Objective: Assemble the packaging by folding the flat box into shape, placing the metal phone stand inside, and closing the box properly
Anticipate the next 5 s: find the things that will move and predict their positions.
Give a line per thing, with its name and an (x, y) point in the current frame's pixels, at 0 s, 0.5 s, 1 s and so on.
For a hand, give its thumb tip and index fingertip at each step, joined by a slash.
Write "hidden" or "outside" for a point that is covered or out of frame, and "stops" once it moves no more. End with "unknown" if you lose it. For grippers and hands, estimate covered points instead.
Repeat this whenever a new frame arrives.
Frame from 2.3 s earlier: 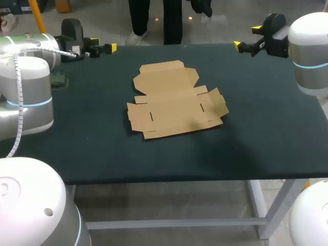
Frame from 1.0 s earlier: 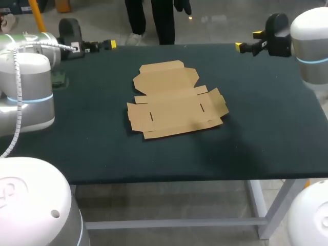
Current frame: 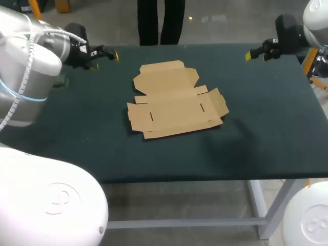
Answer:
flat brown cardboard box: (174, 102) (174, 102) (174, 102) (174, 102) (174, 102) (174, 102) (174, 102) (174, 102) (174, 102) (172, 105) (169, 111)
black-gloved human hand: outside outside (150, 4)/(153, 6) (175, 3)/(179, 7) (207, 2)/(212, 8) (228, 3)/(235, 5) (237, 5)/(246, 3) outside outside outside outside
robot's left gripper: (104, 61) (107, 61) (107, 72) (109, 83) (106, 92) (115, 96) (121, 105) (125, 111) (131, 113) (130, 114) (122, 117)
robot's right gripper: (259, 58) (257, 58) (257, 69) (251, 78) (251, 83) (249, 86) (246, 88) (245, 89) stops

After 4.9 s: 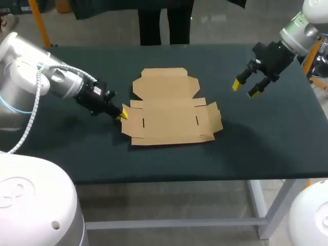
flat brown cardboard box: (170, 110) (165, 115) stops
robot's left gripper: (123, 116) (118, 121) (117, 122) (114, 116) (106, 98) (109, 93) (111, 92) (110, 94) (110, 93) (113, 99) (114, 99)
robot's right gripper: (245, 91) (243, 91) (243, 91) (242, 91) (238, 91) (232, 91) (229, 89) (229, 89) (229, 89) (221, 98) (217, 99)

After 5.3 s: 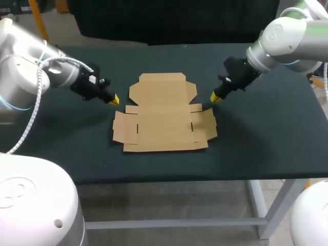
robot's left gripper: (115, 101) (118, 104) (120, 106) (121, 107) (121, 108) (121, 109) (122, 110) (123, 109) (124, 109) (127, 108) (128, 108)
robot's right gripper: (215, 99) (213, 103) (211, 106) (208, 107) (207, 108) (206, 108) (204, 107) (203, 107) (200, 107) (195, 106) (195, 106)

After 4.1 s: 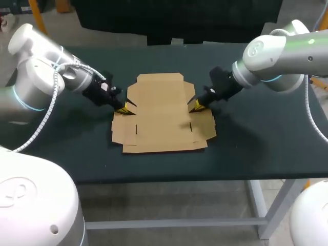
robot's left gripper: (125, 108) (127, 108) (129, 108) (132, 108) (134, 108) (136, 107) (136, 107) (138, 107) (139, 107) (140, 107) (141, 108)
robot's right gripper: (198, 107) (195, 106) (194, 106) (193, 106) (192, 107) (191, 106) (191, 106) (190, 106) (189, 106) (187, 107) (187, 108)

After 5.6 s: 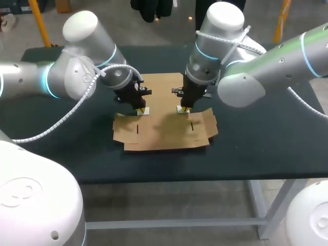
robot's left gripper: (142, 108) (139, 103) (132, 99) (125, 102) (118, 111) (109, 121) (105, 137) (103, 147) (107, 150) (111, 151) (115, 152)
robot's right gripper: (187, 109) (192, 104) (204, 100) (215, 99) (221, 108) (225, 117) (232, 132) (234, 142) (231, 150) (225, 149) (221, 148)

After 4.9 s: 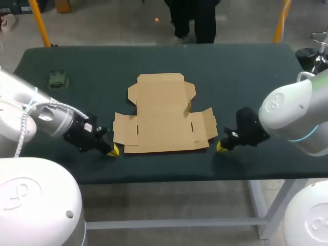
robot's left gripper: (114, 152) (116, 153) (116, 153) (116, 153) (119, 152) (122, 150) (123, 148) (124, 147) (125, 147) (127, 145) (129, 143)
robot's right gripper: (221, 148) (217, 147) (213, 145) (212, 145) (212, 144) (212, 144) (211, 143) (210, 143) (208, 140) (205, 139) (202, 138)

